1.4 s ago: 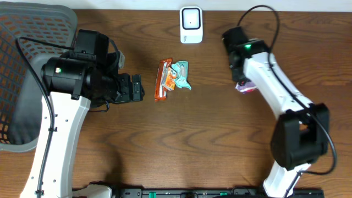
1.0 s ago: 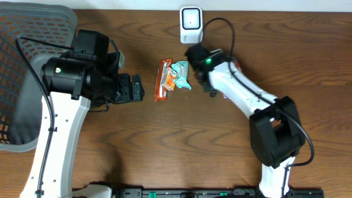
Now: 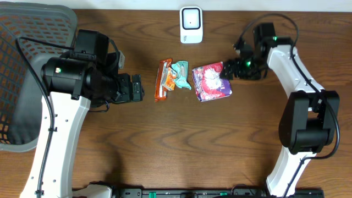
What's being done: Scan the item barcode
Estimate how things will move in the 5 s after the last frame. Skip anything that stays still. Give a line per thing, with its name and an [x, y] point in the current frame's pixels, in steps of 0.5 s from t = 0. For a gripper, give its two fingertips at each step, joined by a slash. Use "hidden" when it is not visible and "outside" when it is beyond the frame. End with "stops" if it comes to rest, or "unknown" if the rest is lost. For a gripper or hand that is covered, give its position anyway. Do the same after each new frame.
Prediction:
purple and red packet: [212, 82] [208, 55] [205, 28] [219, 17] [262, 28] [308, 43] [336, 65] [338, 71] stops
robot's right gripper: [220, 77]/[238, 77] [217, 91]/[217, 91] [214, 39]/[214, 39] [194, 15]/[194, 15] [226, 27]/[226, 27] [316, 54]/[316, 54] [324, 41]/[334, 61] [240, 49]/[253, 56] [184, 62]/[206, 59] [178, 68]/[195, 66] [185, 72]/[185, 72]

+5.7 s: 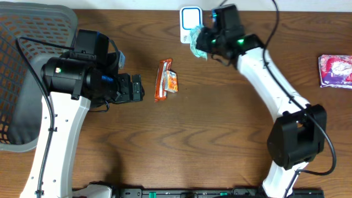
teal pouch: [199, 42] [200, 38] [189, 14] [190, 6] [220, 18] [264, 39] [309, 61] [311, 70] stops
robot's right gripper: [200, 40]/[200, 40] [201, 36]/[201, 36] [192, 14]/[192, 14] [192, 11]/[192, 11] [197, 19]/[197, 19] [251, 24]/[252, 24] [311, 57]/[316, 57] [284, 60]/[310, 61] [221, 49]/[241, 49] [173, 65]/[189, 61] [162, 77]/[174, 73]

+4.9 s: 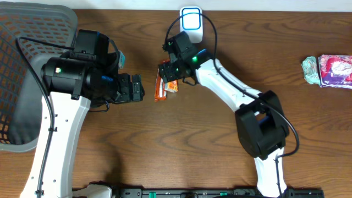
small orange tissue pack: [171, 81] [175, 83] [185, 76] [188, 86] [197, 88] [200, 89] [199, 89] [193, 68] hidden hidden [295, 49]
robot's right gripper: [161, 74]/[176, 69] [173, 78]/[173, 78] [184, 72]/[184, 72] [187, 78]/[187, 78] [204, 82]/[208, 84] [208, 74]/[215, 76] [198, 87]/[204, 87] [196, 67]/[196, 67] [201, 10]/[201, 10] [220, 19]/[220, 19] [300, 43]/[300, 43]

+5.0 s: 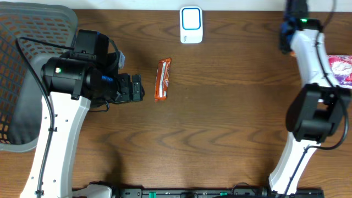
small orange tissue pack: [295, 49] [296, 67] stops
red-orange snack bar: [162, 80] [162, 80] [162, 80] [162, 80] [162, 80] [162, 80] [162, 80] [162, 80] [162, 80] [162, 80] [183, 71]
robot's right gripper: [300, 43]/[300, 43] [294, 56]/[312, 56] [233, 31]/[256, 29] [168, 72]/[189, 62] [155, 71]/[178, 65] [153, 65]/[177, 64] [149, 66]/[174, 66] [155, 72]/[175, 73] [158, 87]/[174, 89] [158, 91]/[164, 92] [188, 85]/[188, 85]

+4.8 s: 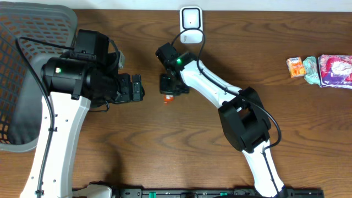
red-orange snack bar: [170, 82] [202, 56] [214, 71] [208, 75] [203, 80] [197, 84] [193, 45] [202, 32] [232, 41] [279, 61] [282, 64]
robot's right gripper: [171, 92]/[171, 92] [206, 79]/[206, 79] [215, 88]/[216, 88] [192, 83]/[208, 79] [193, 75]/[210, 71] [196, 86]/[202, 85] [189, 39]/[189, 39] [193, 16]/[193, 16] [241, 37]/[241, 37] [284, 61]/[296, 60] [269, 46]/[294, 48]

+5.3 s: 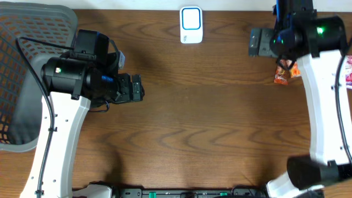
robot's right gripper: [253, 46]/[287, 49] [251, 85]/[285, 87] [248, 90]/[282, 93] [248, 93]/[282, 96] [250, 99]/[283, 96] [251, 117]/[282, 113] [249, 112]/[278, 108] [249, 114]/[279, 110] [251, 113]/[281, 110] stops

